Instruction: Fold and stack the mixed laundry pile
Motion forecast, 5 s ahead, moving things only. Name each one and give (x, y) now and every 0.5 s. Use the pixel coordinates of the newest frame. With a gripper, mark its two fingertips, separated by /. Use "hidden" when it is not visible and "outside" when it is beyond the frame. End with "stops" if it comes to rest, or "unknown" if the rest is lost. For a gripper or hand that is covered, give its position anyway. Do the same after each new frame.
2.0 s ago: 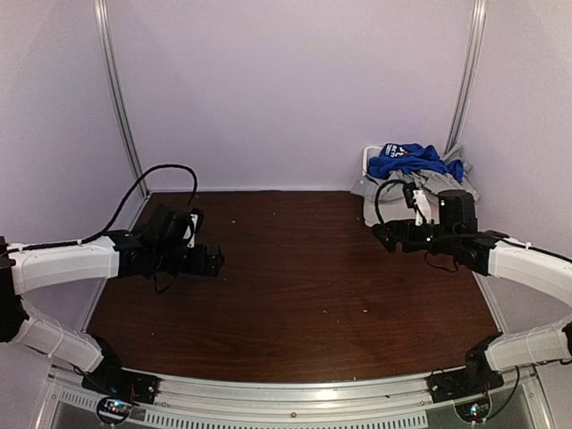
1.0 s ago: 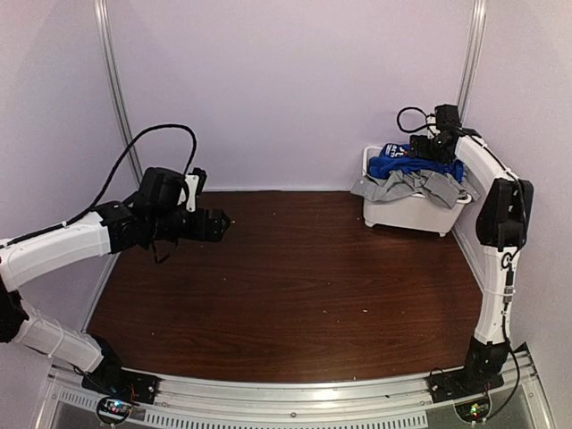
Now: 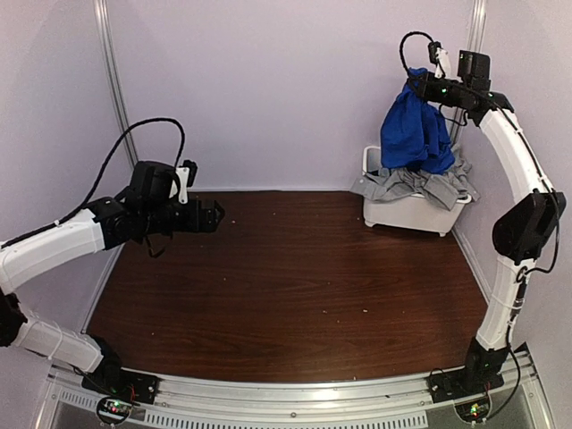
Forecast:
blue printed t-shirt: (416, 130) (346, 119) (253, 210) (275, 308) (275, 308) (277, 304) (286, 290) (286, 289) (289, 286) (291, 283) (292, 277)
robot's left gripper: (191, 212)/(223, 213) (168, 210)/(198, 199) (156, 215)/(184, 200) (179, 248)/(208, 241) (188, 308)/(217, 311) (190, 303)/(213, 305) (180, 264)/(206, 261) (179, 297)/(206, 297) (180, 328)/(208, 327) (205, 321)/(222, 319) (207, 287)/(208, 287)
robot's right gripper: (406, 82)/(408, 82) (327, 51)/(329, 51) (282, 79)/(283, 80) (350, 253)/(371, 251) (351, 284)/(375, 275) (326, 316)/(346, 305) (347, 292)/(365, 284) (326, 330)/(346, 309) (322, 312)/(328, 307) (337, 267)/(337, 267) (329, 217)/(330, 217)

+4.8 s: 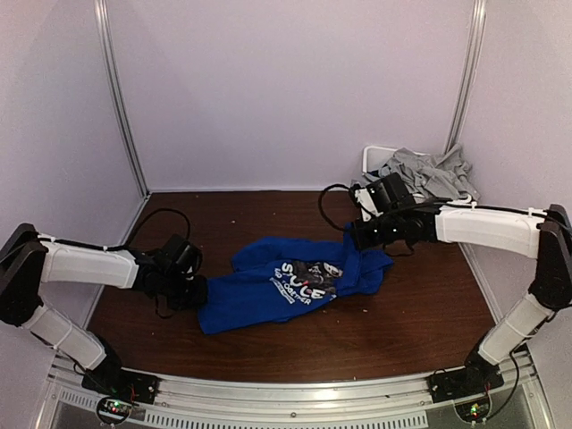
blue printed t-shirt: (293, 281) (289, 269) (284, 258) (281, 248) (283, 254) (286, 252) (289, 256) (290, 277) (290, 286) stops
white laundry basket: (416, 193) (420, 193) (424, 194) stops
grey garment: (417, 180) (422, 181) (427, 182) stops
robot's left gripper: (204, 301)/(205, 301) (210, 282)/(211, 282) (213, 275)/(214, 275) (191, 246)/(192, 246) (173, 303)/(197, 298) (190, 294)/(210, 289) (185, 260)/(186, 260) (180, 247)/(192, 243) (177, 301)/(189, 298) (193, 316)/(202, 314) (199, 320)/(208, 317)
robot's right gripper: (351, 235)/(351, 235) (335, 204)/(336, 204) (386, 221)/(386, 221) (371, 207)/(372, 207) (371, 223)/(371, 223) (371, 203)/(371, 203) (385, 194)/(385, 194) (381, 176)/(381, 176) (372, 207)/(373, 207) stops

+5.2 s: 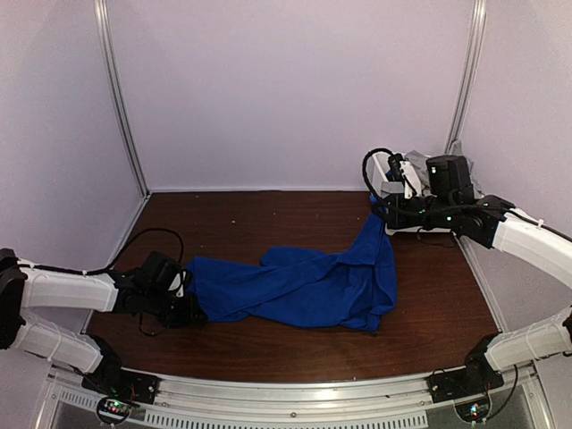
blue printed t-shirt: (290, 286) (295, 283) (291, 279) (270, 239) (249, 204) (250, 230) (260, 280) (265, 310) (261, 300) (258, 295) (258, 295)
robot's left gripper: (203, 319)/(207, 318) (198, 284)/(200, 283) (196, 314)/(197, 314) (181, 241)/(182, 241) (116, 107)/(117, 106) (47, 82)/(47, 81) (93, 102)/(93, 101) (147, 227)/(147, 227) (157, 221)/(158, 221) (146, 214)/(163, 201) (224, 190)/(245, 190)
robot's right gripper: (373, 208)/(373, 208) (374, 208)/(375, 207) (375, 202)/(376, 202) (377, 180)/(378, 180) (384, 83)/(385, 83) (432, 47)/(431, 47) (416, 25)/(416, 25) (340, 197)/(340, 196) (325, 180)/(325, 180) (313, 182)/(340, 176) (336, 208)/(353, 205)

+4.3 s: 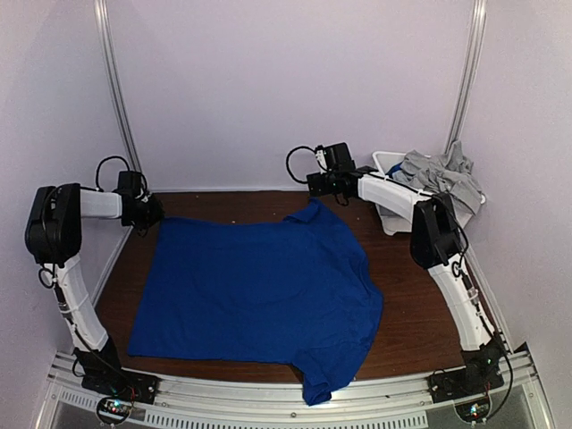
blue printed t-shirt: (258, 295) (258, 295) (258, 295) (258, 295) (258, 295) (258, 294) (258, 293) (258, 293) (268, 285) (275, 280) (276, 279)
robot's left gripper: (159, 217)/(163, 213) (166, 196)/(185, 186) (262, 195)/(286, 204) (287, 203)/(309, 221) (287, 202)/(304, 224) (249, 193)/(270, 208) (188, 176)/(216, 183) (164, 230)/(193, 234) (178, 225)/(195, 226) (176, 205)/(198, 205) (165, 257)/(192, 255)
robot's right gripper: (312, 184)/(334, 179) (326, 168)/(349, 164) (346, 240)/(358, 238) (348, 250)/(355, 250) (347, 255)/(354, 255) (353, 262)/(359, 261) (362, 232)/(370, 231) (346, 246)/(357, 244) (348, 237)/(358, 235) (343, 215)/(359, 212) (369, 254)/(386, 252)

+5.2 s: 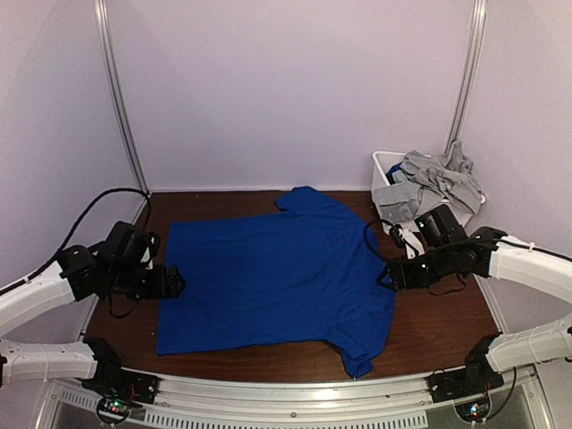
blue printed t-shirt: (276, 279) (276, 279) (276, 279) (276, 279) (276, 279) (278, 279) (277, 269) (275, 257) stops
robot's left gripper: (157, 287)/(184, 284) (157, 319)/(184, 311) (149, 338)/(174, 327) (148, 348)/(165, 342) (152, 356)/(161, 352) (154, 343)/(154, 342) (137, 323)/(137, 323) (135, 298)/(136, 298) (148, 281)/(148, 281) (153, 275)/(153, 275) (157, 274)/(157, 274)
robot's right gripper: (377, 283)/(393, 282) (373, 348)/(388, 347) (372, 347)/(382, 348) (379, 337)/(380, 337) (380, 330)/(381, 330) (384, 318)/(384, 318) (383, 290)/(384, 290) (379, 261)/(379, 261) (369, 252)/(369, 252) stops

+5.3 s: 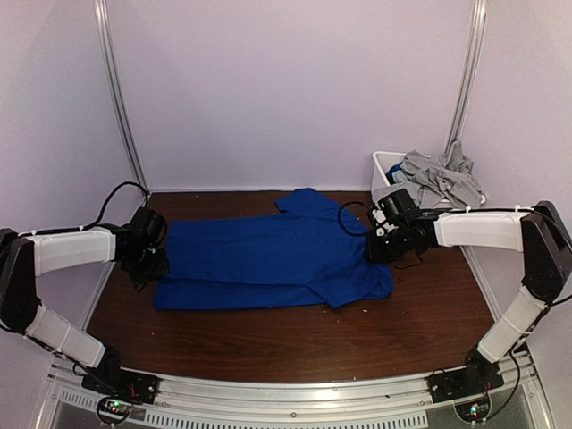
robot's left gripper: (157, 274)/(157, 274) (158, 277)/(158, 277) (156, 280)/(156, 280) (139, 270)/(162, 263) (162, 293)/(183, 289) (149, 299)/(168, 292) (175, 265)/(196, 263) (280, 298)/(295, 301) (310, 314)/(325, 315) (318, 313)/(324, 314) (319, 309)/(320, 309)
robot's right gripper: (364, 256)/(365, 256) (360, 257)/(361, 257) (360, 255)/(360, 255) (356, 239)/(376, 239) (366, 281)/(383, 279) (366, 295)/(378, 294) (360, 283)/(372, 284) (364, 284)/(374, 284) (364, 287)/(374, 287) (367, 281)/(367, 281) (366, 279)/(367, 279)

